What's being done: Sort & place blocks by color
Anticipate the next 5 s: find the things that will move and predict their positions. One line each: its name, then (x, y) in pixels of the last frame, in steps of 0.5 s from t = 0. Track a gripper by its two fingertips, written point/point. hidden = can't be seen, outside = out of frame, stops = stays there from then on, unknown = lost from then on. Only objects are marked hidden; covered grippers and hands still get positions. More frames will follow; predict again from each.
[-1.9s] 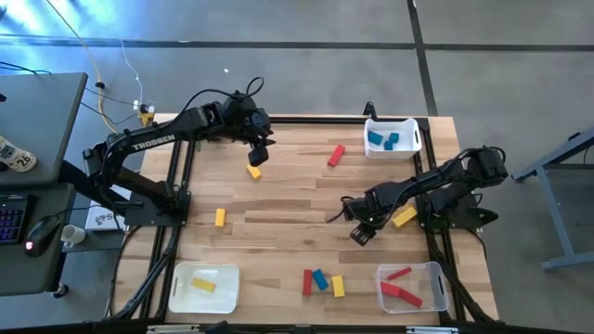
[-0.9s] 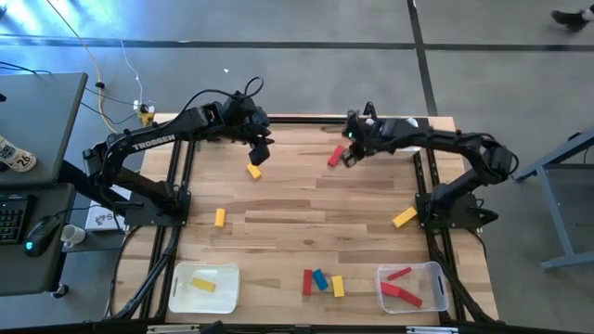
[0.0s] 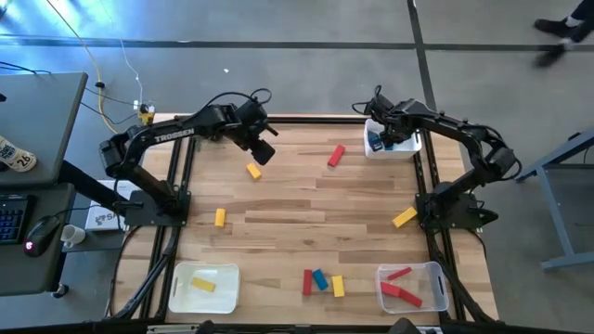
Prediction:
short yellow block: (220, 217) (220, 217) (220, 217) (220, 217) (220, 217) (220, 217) (219, 218) (218, 218) hidden (213, 222) (209, 239)
robot's left gripper: (260, 148)/(265, 152) (244, 164)/(249, 168) (237, 175)/(243, 179) (217, 196)/(224, 198) (215, 213)/(223, 214) (214, 215)/(222, 216) (215, 218)/(223, 219) (218, 215)/(223, 217) (222, 210)/(225, 214) (216, 216)/(217, 220) (206, 240)/(206, 246)
robot's right gripper: (391, 141)/(396, 139) (386, 142)/(397, 137) (384, 140)/(395, 135) (381, 139)/(392, 134) (380, 138)/(390, 132) (380, 138)/(390, 132) (380, 138)/(390, 132) (379, 139)/(389, 133) (366, 143)/(374, 140) (338, 150)/(346, 148) (333, 161)/(339, 157)

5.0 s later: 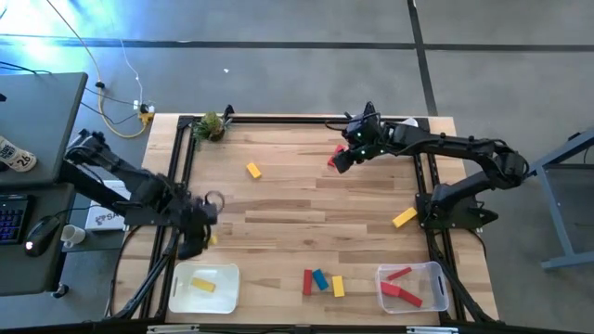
short yellow block: (209, 239) (208, 268) (211, 293) (213, 303) stops
robot's left gripper: (206, 240)/(206, 246) (201, 275)/(202, 281) (205, 287)/(206, 296) (213, 279)/(217, 290) (229, 257)/(233, 267) (242, 205)/(248, 213) (243, 178)/(250, 186) (243, 174)/(250, 182) stops
robot's right gripper: (333, 161)/(339, 157) (333, 162)/(339, 157) (333, 162)/(339, 157) (329, 160)/(333, 152) (324, 151)/(327, 141) (323, 133)/(326, 124) (332, 140)/(332, 130) (336, 155)/(330, 147) (337, 157)/(331, 150) (338, 159)/(332, 152) (339, 162)/(333, 155)

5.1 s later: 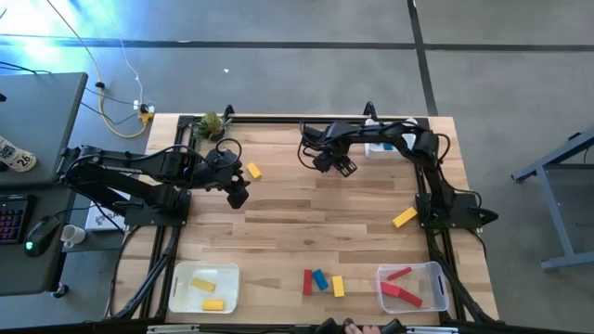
red block: hidden (344, 161) (341, 174) (339, 184) hidden hidden hidden (403, 276) hidden hidden (405, 276)
robot's left gripper: (243, 173)/(249, 182) (243, 171)/(249, 181) (242, 163)/(249, 172) (247, 145)/(254, 156) (257, 139)/(263, 149) (255, 140)/(263, 149) (257, 149)/(264, 158) (258, 153)/(264, 163) stops
robot's right gripper: (340, 162)/(334, 155) (339, 164)/(337, 160) (335, 171)/(336, 166) (339, 183)/(342, 179) (362, 226)/(365, 221) (388, 259)/(391, 254) (402, 283)/(405, 278) (409, 291)/(416, 282) (403, 285)/(413, 276) (385, 264)/(397, 257) (379, 237)/(388, 228)

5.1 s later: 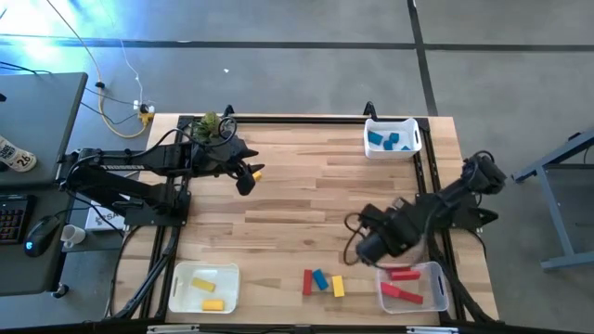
robot's right gripper: (377, 232)/(385, 221) (368, 206)/(373, 194) (378, 196)/(382, 184) (399, 202)/(400, 190) (403, 216)/(401, 205) (402, 227)/(398, 216) (401, 229)/(396, 218) (401, 229)/(397, 219) (400, 227)/(399, 222) (377, 233)/(377, 227) (337, 216)/(338, 211)

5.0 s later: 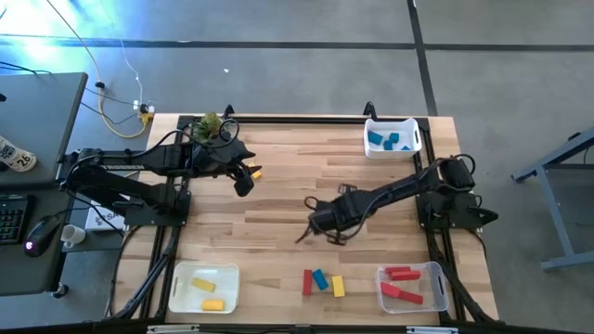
long yellow block: hidden hidden hidden (280, 200) (272, 207) (266, 204) (264, 203) (262, 202) (255, 213) (230, 236) (214, 253)
robot's left gripper: (256, 156)/(261, 167) (258, 164)/(263, 174) (265, 182)/(265, 193) (267, 196)/(263, 205) (267, 199)/(262, 209) (269, 198)/(262, 208) (268, 199)/(263, 206) (266, 202)/(264, 205) (262, 212)/(261, 214) (227, 241)/(227, 243) (197, 258)/(196, 261)
robot's right gripper: (337, 216)/(338, 211) (311, 200)/(313, 195) (293, 189)/(294, 183) (276, 204)/(275, 197) (272, 207)/(269, 201) (268, 200)/(264, 194) (265, 196)/(262, 190) (265, 196)/(260, 187) (264, 193)/(259, 180) (265, 185)/(261, 172) (265, 159)/(267, 146)

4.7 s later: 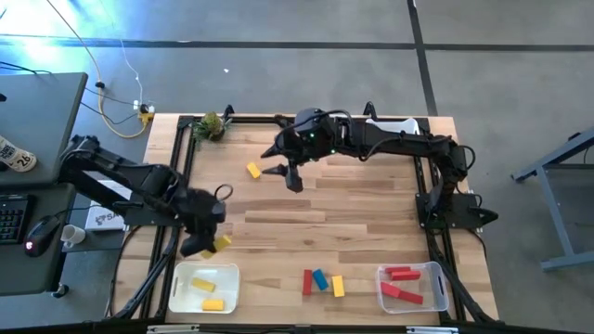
long yellow block: (216, 246) (213, 258) (209, 270) stops
robot's left gripper: (216, 247)/(215, 249) (195, 263)/(194, 266) (196, 269)/(195, 273) (199, 265)/(198, 273) (215, 243)/(215, 251) (236, 199)/(238, 206) (247, 183)/(250, 189) (247, 175)/(249, 182) stops
robot's right gripper: (263, 172)/(262, 158) (269, 159)/(271, 147) (272, 162)/(274, 150) (277, 165)/(280, 154) (291, 183)/(295, 174) (306, 206)/(313, 197) (313, 228)/(323, 222) (314, 252)/(325, 246) (312, 273)/(322, 266) (312, 278)/(322, 271) (316, 280)/(323, 275)

